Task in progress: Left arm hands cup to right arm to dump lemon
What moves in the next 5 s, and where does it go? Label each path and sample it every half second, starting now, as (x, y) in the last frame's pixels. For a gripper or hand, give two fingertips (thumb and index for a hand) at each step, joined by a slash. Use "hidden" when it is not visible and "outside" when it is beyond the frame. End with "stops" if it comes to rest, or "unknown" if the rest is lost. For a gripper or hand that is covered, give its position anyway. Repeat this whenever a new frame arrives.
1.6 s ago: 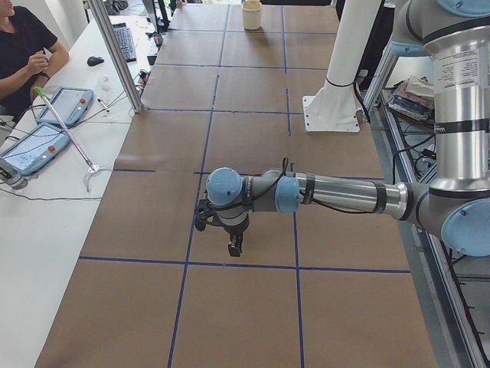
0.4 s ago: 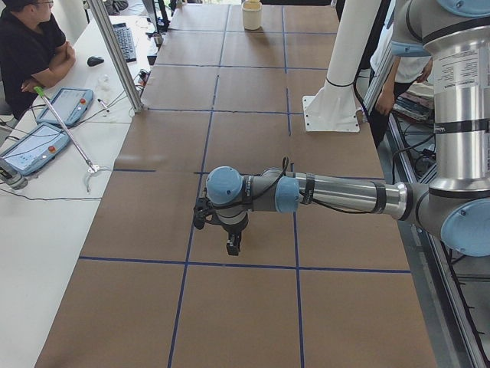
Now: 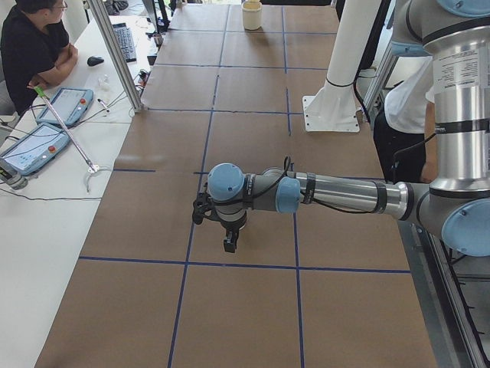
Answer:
white cup: (236, 218) (236, 218) (236, 218) (236, 218) (236, 218) (235, 214) (234, 210) (229, 192) (226, 144) (223, 98) (219, 87)
robot's left gripper: (234, 247)/(239, 220) (231, 242)/(236, 217) (233, 236)/(237, 212) (235, 235)/(236, 213) (237, 232)/(238, 210) (237, 232)/(237, 210) (237, 228)/(237, 218) (229, 197)/(229, 196) (221, 138)/(220, 138) (228, 99)/(228, 98) (223, 87)/(223, 87)
robot's right gripper: (271, 5)/outside (270, 6)/(268, 0) (270, 6)/outside (270, 6)/outside (270, 6)/outside (270, 6)/outside (270, 5)/outside (268, 4)/outside (257, 9)/(252, 5) (246, 22)/(239, 18) (241, 36)/(232, 31)

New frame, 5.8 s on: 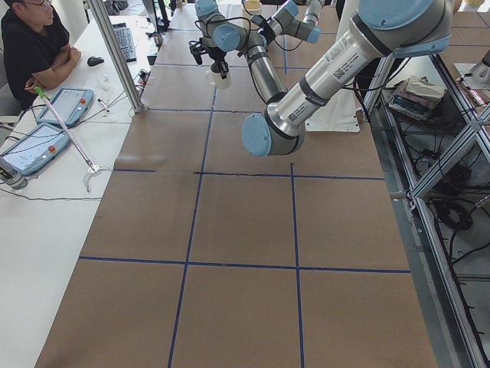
white cup: (220, 77) (230, 74) (238, 72) (240, 70) (243, 69) (244, 68) (245, 67) (246, 66) (244, 61) hidden (227, 31)
robot's left gripper: (225, 78)/(225, 78) (236, 75)/(235, 75) (242, 73)/(242, 72) (245, 71)/(245, 71) (246, 70)/(246, 69) (249, 69)/(248, 68) (250, 69)/(250, 68) (253, 71)/(248, 62) (255, 71)/(247, 57) (253, 75)/(246, 61) (251, 79)/(244, 65)
robot's right gripper: (249, 66)/(241, 59) (249, 72)/(241, 63) (249, 74)/(241, 65) (249, 75)/(242, 65) (249, 75)/(241, 66) (249, 76)/(241, 66) (249, 76)/(241, 66) (249, 76)/(242, 66) (249, 69)/(242, 60) (243, 52)/(239, 46) (230, 36)/(226, 30)

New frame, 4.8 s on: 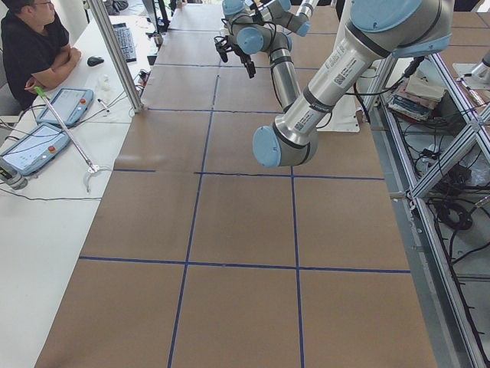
robot's left gripper: (252, 77)/(244, 63) (250, 80)/(243, 66) (242, 85)/(235, 71) (238, 88)/(231, 74) stops
robot's right gripper: (236, 44)/(232, 38) (230, 27)/(227, 23) (243, 15)/(242, 14) (252, 3)/(253, 6) outside/(257, 3) outside/(255, 3) outside/(254, 1) outside outside outside outside/(240, 1)

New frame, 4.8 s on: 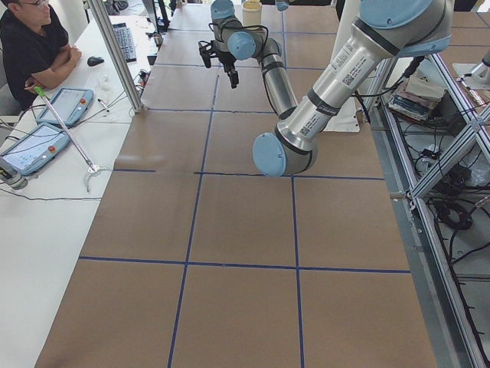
white cup: hidden hidden hidden hidden (236, 57) (234, 63) (232, 70) (232, 74) (233, 73) (234, 73) (230, 73)
robot's left gripper: (234, 88)/(227, 73) (234, 88)/(227, 73) (233, 87)/(226, 72) (233, 85)/(226, 70) (233, 79)/(227, 63) (234, 72)/(229, 57) (237, 76)/(232, 62) (241, 79)/(237, 67) (241, 79)/(238, 71) (240, 76)/(240, 76) (239, 75)/(239, 74)
robot's right gripper: outside outside/(234, 6) (221, 16)/(227, 27) (224, 49)/(227, 52) (235, 73)/(235, 66) (233, 86)/(233, 77) (234, 87)/(233, 77) (234, 85)/(233, 75) (234, 85)/(234, 75) (235, 85)/(235, 75) (240, 89)/(239, 78)

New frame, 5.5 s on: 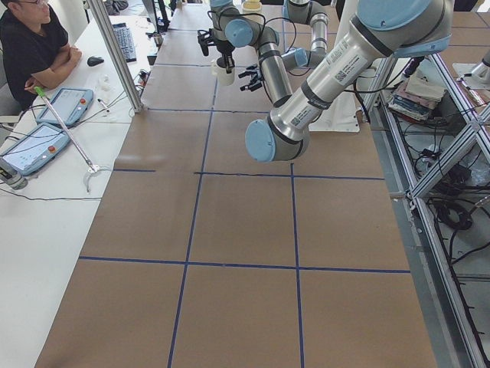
white cup: (224, 74) (226, 113) (228, 152) (230, 188) (234, 201) (235, 203) (235, 205) (235, 206) (235, 206) (235, 206) hidden
seated person's left hand: (32, 79)/(24, 87) (32, 79)/(24, 87) (32, 79)/(24, 87) (32, 79)/(24, 87) (32, 79)/(24, 88) (32, 80)/(24, 88) (32, 80)/(24, 89) (32, 81)/(25, 91) (37, 79)/(31, 89) (50, 58)/(55, 64) outside
seated person's right hand: (72, 48)/(77, 54) (71, 46)/(76, 53) (70, 45)/(75, 53) (69, 44)/(73, 53) (68, 44)/(74, 53) (68, 44)/(74, 53) (68, 44)/(74, 53) (68, 45)/(74, 53) (65, 48)/(71, 55) (54, 50)/(62, 55) outside
robot's left gripper: (229, 73)/(229, 73) (231, 101)/(231, 101) (233, 148)/(233, 147) (232, 193)/(233, 192) (237, 205)/(237, 204) (238, 206)/(237, 205) (243, 213)/(237, 202) (231, 223)/(226, 200) (211, 227)/(214, 203) (206, 237)/(213, 211) (214, 253)/(222, 227)
robot's right gripper: (242, 91)/(241, 79) (238, 83)/(235, 73) (232, 67)/(229, 58) (228, 47)/(224, 39) (230, 36)/(226, 29) (231, 35)/(227, 28) (232, 31)/(228, 25) (235, 19)/(234, 14) (244, 13)/(242, 7) (257, 7)/(255, 1) (263, 6)/outside

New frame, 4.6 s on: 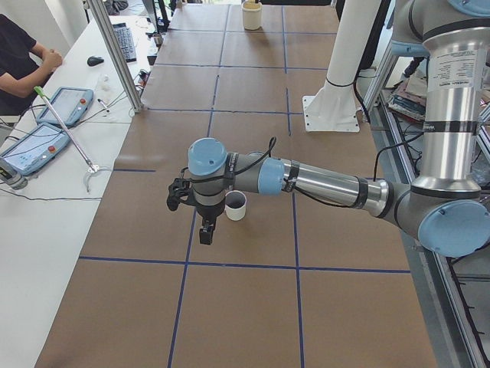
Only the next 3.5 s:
seated person's right hand: (52, 51)/(60, 55) outside outside outside outside outside outside (9, 19)/(4, 14)
robot's left gripper: (208, 241)/(215, 215) (217, 255)/(224, 228) (232, 254)/(236, 226) (232, 254)/(235, 226) (233, 256)/(236, 227) (236, 258)/(238, 230) (242, 262)/(243, 234) (244, 261)/(245, 233)

